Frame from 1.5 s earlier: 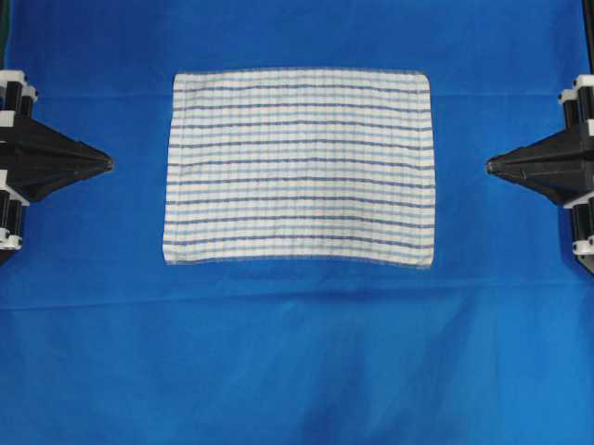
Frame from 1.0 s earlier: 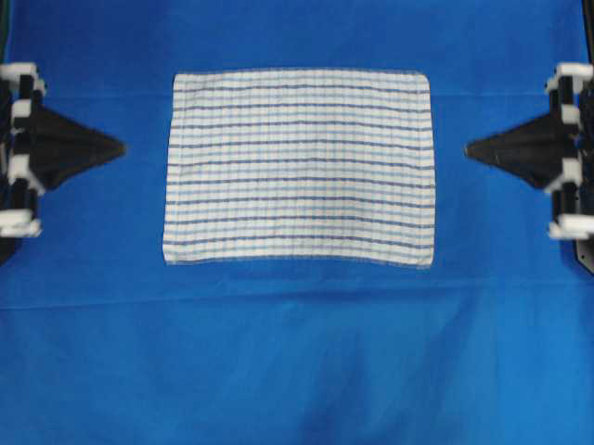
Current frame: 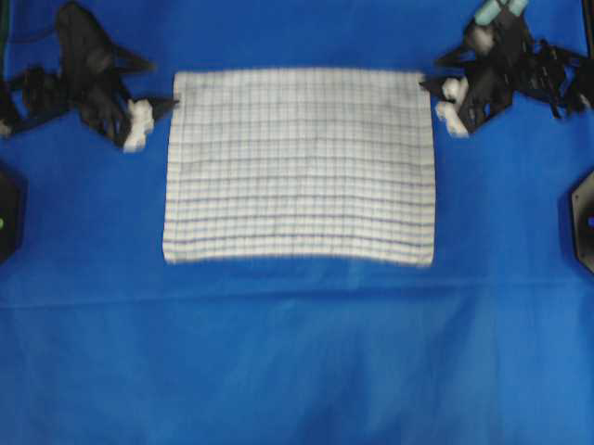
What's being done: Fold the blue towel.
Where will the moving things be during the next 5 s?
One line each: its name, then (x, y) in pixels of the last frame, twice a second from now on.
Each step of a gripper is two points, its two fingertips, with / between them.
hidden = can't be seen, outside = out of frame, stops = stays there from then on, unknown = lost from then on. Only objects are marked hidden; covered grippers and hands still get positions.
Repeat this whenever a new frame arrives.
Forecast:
blue-striped white towel: (300, 167) (300, 165) (300, 163) (300, 171) (300, 180) (300, 196) (301, 208) stops
robot's left gripper: (157, 59)/(185, 99) (167, 51)/(196, 86) (181, 68)/(184, 73) (188, 65)/(191, 70) (183, 82)/(186, 87) (184, 164)/(185, 170) (179, 228)/(178, 234) (176, 228)/(176, 235) (173, 192)/(174, 238) (159, 137)/(166, 184) (177, 131)/(188, 173)
robot's right gripper: (418, 92)/(444, 56) (411, 94)/(436, 62) (417, 83)/(427, 71) (420, 72)/(430, 59) (419, 96)/(428, 82) (427, 185)/(432, 169) (432, 240)/(436, 223) (428, 251)/(431, 234) (418, 263)/(427, 213) (425, 199)/(440, 149) (423, 188)/(443, 143)

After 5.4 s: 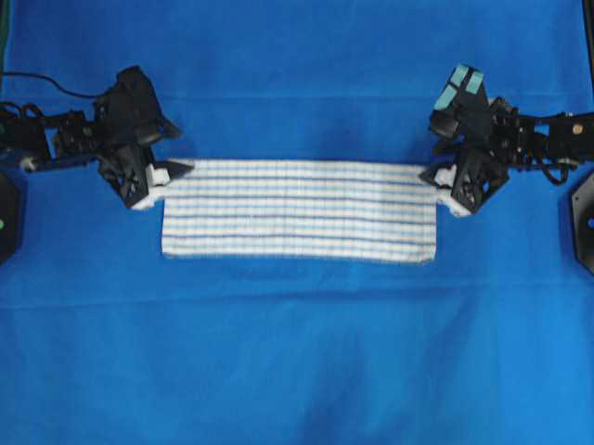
blue-striped white towel: (300, 210) (299, 200) (299, 190) (315, 176) (330, 156) (354, 148) (385, 150) (415, 153) (386, 156) (362, 156) (340, 160)
robot's left gripper: (185, 131)/(197, 170) (185, 155)/(186, 159) (182, 138)/(183, 142) (186, 148)/(187, 152) (240, 211)/(240, 216) (346, 264)/(346, 269) (426, 265)/(426, 271) (457, 271)/(456, 276) (397, 264)/(397, 269) (330, 255)/(330, 260) (329, 226)/(328, 270)
robot's right gripper: (421, 187)/(442, 146) (423, 174)/(430, 160) (433, 153)/(440, 138) (450, 142)/(456, 126) (419, 85)/(429, 70) (385, 19)/(396, 5) (388, 15)/outside (409, 14)/outside (365, 24)/(375, 10) (319, 26)/(328, 11) (310, 43)/(334, 0)

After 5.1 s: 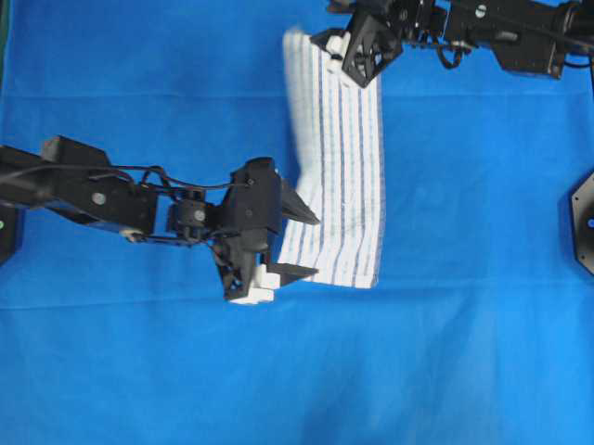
blue-striped white towel: (336, 162) (331, 161) (331, 161) (331, 161) (331, 161) (331, 160) (331, 159) (329, 145) (329, 153) (328, 180) (328, 204)
robot's left gripper: (325, 219)/(323, 276) (272, 167)/(274, 222) (235, 103)/(246, 155) (260, 43)/(280, 88) (288, 15)/(311, 53) (292, 20)/(312, 51) (301, 38)/(304, 43) (305, 9)/(308, 14) (305, 22)/(308, 27) (293, 128)/(295, 134) (289, 226)/(289, 232)
robot's right gripper: (309, 48)/(334, 1) (352, 66)/(375, 19) (387, 139)/(399, 86) (377, 80)/(399, 36) (365, 60)/(389, 24) (360, 64)/(383, 30) (365, 53)/(375, 39) (369, 36)/(379, 22) (370, 36)/(381, 22) (378, 133)/(385, 115) (377, 220)/(380, 201)

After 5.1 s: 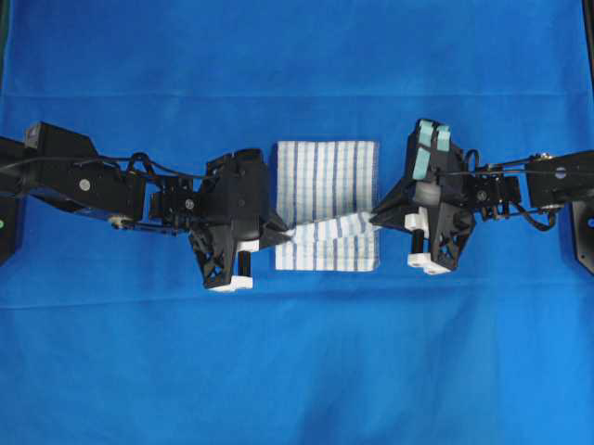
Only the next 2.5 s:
robot's left gripper: (288, 233)/(288, 239) (288, 244)/(288, 251) (287, 224)/(285, 273) (260, 196)/(259, 247) (187, 161)/(185, 216) (103, 149)/(100, 204)
robot's right gripper: (378, 226)/(380, 206) (377, 244)/(379, 225) (371, 267)/(376, 215) (388, 245)/(391, 185) (482, 218)/(481, 152) (502, 226)/(499, 163)

